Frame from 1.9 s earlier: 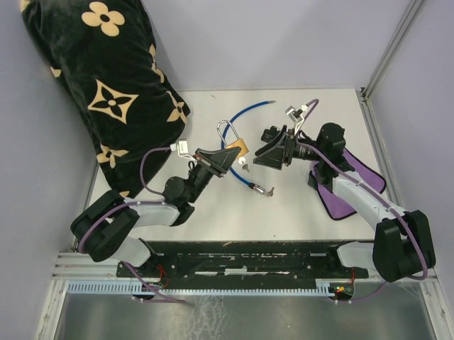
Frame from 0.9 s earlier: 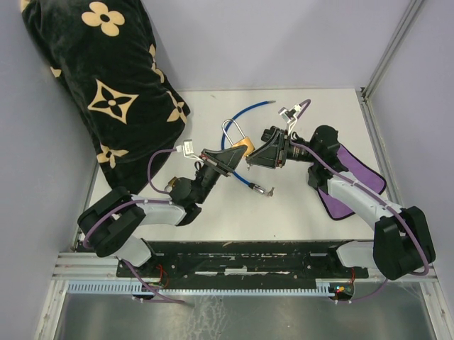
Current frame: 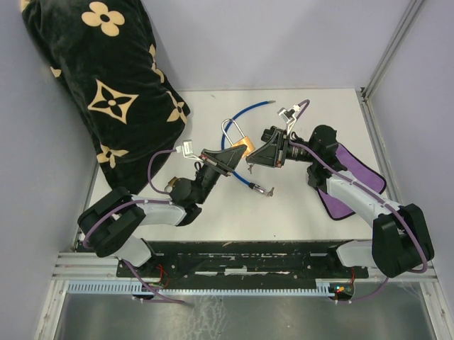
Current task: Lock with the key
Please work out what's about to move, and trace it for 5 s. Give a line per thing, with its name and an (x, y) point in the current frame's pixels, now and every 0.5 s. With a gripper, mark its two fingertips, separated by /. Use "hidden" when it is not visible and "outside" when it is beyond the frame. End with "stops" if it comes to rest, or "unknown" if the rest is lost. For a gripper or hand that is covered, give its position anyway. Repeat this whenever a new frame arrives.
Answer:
long-shackle brass padlock: (240, 140) (239, 140) (239, 136) (241, 130) (250, 122) (246, 119) (240, 117) (241, 112) (244, 109) (247, 109) (247, 107)
small silver keys: (250, 164) (249, 163) (248, 161) (248, 156) (256, 147) (254, 145) (250, 143) (252, 139) (254, 138) (256, 137) (257, 135)
robot's left gripper: (244, 144)/(245, 144) (243, 143)/(244, 143) (239, 140)/(240, 140) (245, 133)/(245, 134) (254, 127)/(254, 127) (247, 121)/(248, 122) (241, 121)/(241, 122) (248, 116)/(249, 117) (249, 116)/(250, 116) (250, 115)/(251, 116) (251, 110)/(250, 109)
robot's right gripper: (247, 159)/(247, 158) (247, 158)/(247, 158) (243, 154)/(243, 154) (246, 149)/(246, 149) (255, 143)/(255, 143) (252, 137)/(252, 137) (247, 139)/(247, 139) (252, 135)/(252, 135) (254, 135)/(254, 135) (255, 135)/(255, 135) (255, 130)/(255, 130)

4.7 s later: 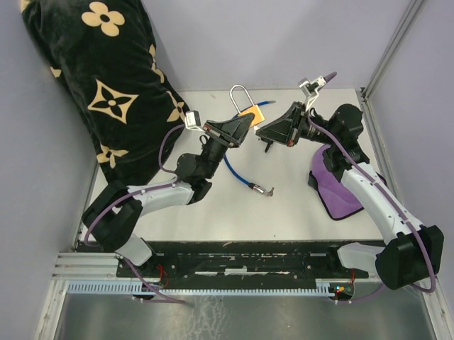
long-shackle brass padlock: (248, 108) (243, 117) (230, 149) (218, 181) (218, 196) (221, 202) stops
small silver keys: (258, 135) (255, 142) (250, 165) (244, 188) (241, 205) (239, 214) stops
robot's left gripper: (252, 112)/(252, 112) (246, 105)/(246, 105) (225, 101)/(226, 100) (215, 167)/(217, 167) (218, 207)/(219, 207) (212, 202)/(224, 198) (206, 181)/(220, 178) (215, 175)/(230, 171) (208, 181)/(225, 177) (203, 187)/(219, 183) (202, 188)/(219, 184)
robot's right gripper: (256, 131)/(256, 131) (252, 127)/(252, 127) (253, 147)/(253, 147) (248, 178)/(248, 178) (243, 207)/(243, 207) (237, 207)/(240, 204) (252, 183)/(255, 176) (264, 182)/(268, 172) (255, 188)/(259, 176) (253, 188)/(257, 177) (254, 192)/(258, 181)

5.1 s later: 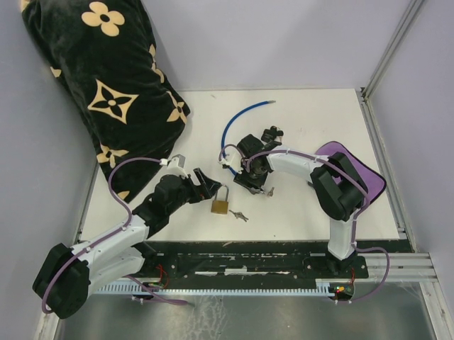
black padlock with keys: (271, 137) (271, 137) (271, 137) (271, 137) (271, 137) (271, 137) (271, 137) (271, 137) (271, 137) hidden (251, 155)
robot's left gripper: (202, 188)/(219, 183) (202, 188)/(219, 184) (202, 187)/(218, 183) (202, 186)/(218, 182) (202, 186)/(218, 182) (202, 185)/(218, 182) (200, 185)/(216, 182) (200, 186)/(216, 183) (202, 187)/(217, 184) (218, 177)/(230, 187) (228, 171)/(240, 195)
robot's right gripper: (254, 192)/(258, 181) (254, 192)/(258, 183) (255, 190)/(257, 185) (255, 186)/(257, 181) (255, 186)/(257, 181) (255, 186)/(262, 175) (262, 145)/(273, 137) (268, 147)/(277, 145) (273, 145)/(273, 145) (285, 125)/(285, 125) (270, 150)/(270, 150)

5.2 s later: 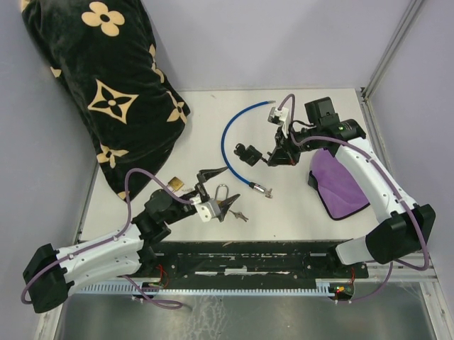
black padlock with keys: (251, 155) (252, 161) (253, 167) (254, 170) (255, 173) (253, 177) (250, 180) (249, 183) (246, 186) (243, 188) (243, 188)
robot's left gripper: (229, 168)/(239, 193) (236, 168)/(242, 192) (240, 163)/(242, 183) (249, 154)/(250, 169) (252, 160)/(253, 171) (246, 167)/(249, 182) (242, 166)/(248, 184) (248, 180)/(250, 187) (243, 180)/(245, 188) (236, 188)/(240, 195) (237, 185)/(240, 192)
robot's right gripper: (269, 161)/(269, 161) (272, 172)/(272, 172) (270, 172)/(270, 172) (268, 174)/(268, 174) (266, 173)/(266, 173) (263, 176)/(263, 176) (263, 178)/(263, 178) (264, 182)/(264, 181) (261, 187)/(260, 177) (261, 187)/(262, 176) (253, 176)/(254, 168)

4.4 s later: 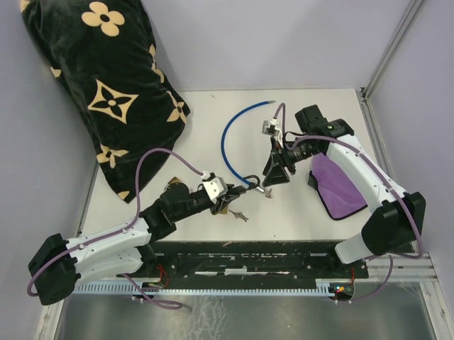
robot's left gripper: (236, 187)/(239, 194) (237, 185)/(241, 192) (236, 184)/(240, 190) (234, 182)/(239, 189) (236, 182)/(240, 189) (226, 177)/(237, 194) (233, 181)/(238, 197) (243, 183)/(243, 189) (243, 184)/(244, 192) (244, 188)/(244, 192) (245, 196)/(245, 201)
robot's right gripper: (263, 184)/(263, 174) (254, 177)/(254, 168) (251, 176)/(252, 173) (251, 179)/(251, 177) (254, 179)/(253, 178) (256, 180)/(256, 178) (256, 179)/(256, 178) (255, 178)/(255, 177) (255, 178)/(255, 177) (256, 181)/(256, 180) (256, 190)/(255, 189)

